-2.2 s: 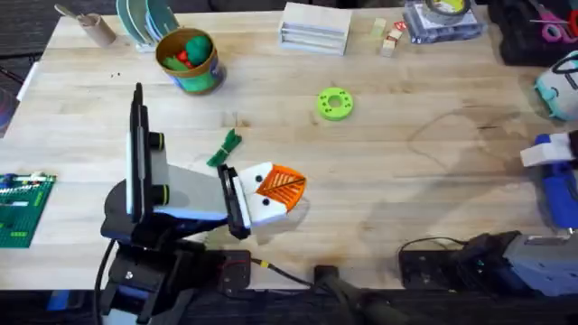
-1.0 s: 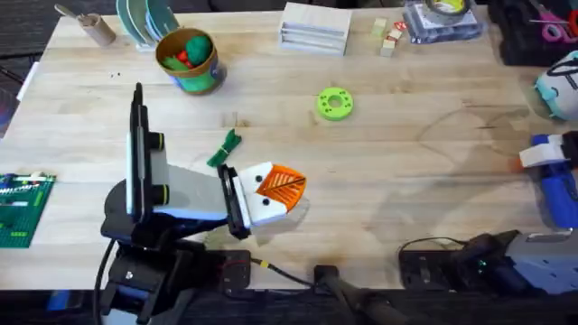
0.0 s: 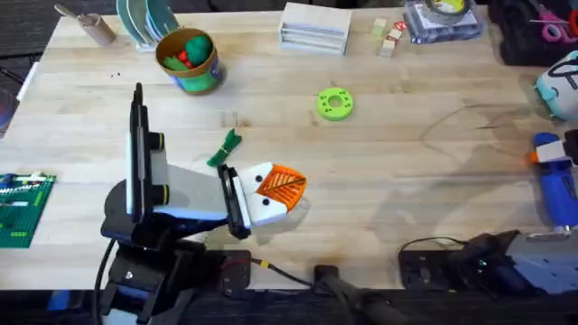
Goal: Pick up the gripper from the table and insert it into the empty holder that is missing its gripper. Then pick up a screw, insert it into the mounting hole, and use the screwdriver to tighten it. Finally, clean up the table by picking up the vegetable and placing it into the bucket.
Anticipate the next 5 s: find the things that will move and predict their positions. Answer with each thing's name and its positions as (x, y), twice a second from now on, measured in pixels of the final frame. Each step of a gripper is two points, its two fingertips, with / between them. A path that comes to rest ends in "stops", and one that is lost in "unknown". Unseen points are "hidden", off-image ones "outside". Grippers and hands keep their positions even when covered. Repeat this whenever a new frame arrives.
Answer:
blue electric screwdriver: (555, 181) (551, 144) (554, 97) (480, 46) (404, 52) (333, 71) (261, 90) (244, 96) (241, 98) (241, 99) (304, 11)
right gripper: (529, 159)/(560, 160) (535, 124)/(564, 125) (551, 71)/(575, 79) (482, 13)/(506, 21) (399, 25)/(421, 23) (317, 54)/(337, 39) (236, 83)/(253, 56) (216, 92)/(234, 64) (214, 95)/(231, 68) (213, 96)/(230, 69) (291, 0)/(309, 0)

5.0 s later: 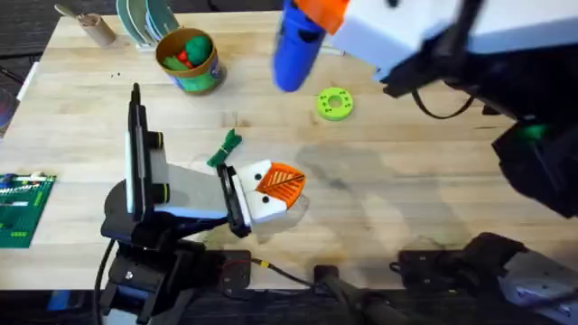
blue electric screwdriver: (304, 11) hidden hidden hidden hidden hidden (404, 88) stops
left gripper: (304, 175)/(305, 178) (304, 175)/(305, 178) (304, 174)/(306, 179) (302, 171)/(307, 182) (291, 161)/(305, 178) (274, 148)/(300, 170) (256, 134)/(295, 161) (173, 113)/(237, 125) (170, 107)/(226, 118) (188, 122)/(236, 139) (202, 133)/(244, 153)
right gripper: (291, 0)/(309, 0) (350, 52)/(361, 42) (396, 95)/(402, 74) (391, 100)/(400, 68) (387, 98)/(394, 58) (385, 90)/(385, 44) (382, 83)/(377, 30) (381, 79)/(374, 25) stops

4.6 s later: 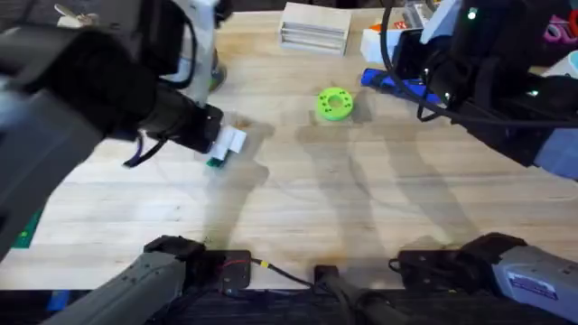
green toy vegetable bundle: (224, 148) (224, 148) (224, 148) (222, 144) (221, 139) (215, 116) (178, 41) (175, 28) (177, 36) (178, 45) (180, 53)
left gripper: (191, 125)/(238, 143) (204, 135)/(246, 155) (207, 139)/(249, 161) (210, 137)/(239, 153) (213, 135)/(229, 145) (211, 113)/(219, 119) (175, 38)/(184, 45) (171, 26)/(180, 33) (167, 27)/(187, 35) (161, 27)/(194, 36) (155, 27)/(201, 38)
right gripper: (381, 79)/(374, 25) (381, 79)/(374, 25) (381, 79)/(374, 25) (381, 81)/(374, 28) (381, 82)/(373, 30) (381, 83)/(373, 32) (381, 83)/(373, 32) (381, 83)/(373, 32) (381, 85)/(372, 36) (380, 87)/(371, 43) (379, 89)/(369, 49)

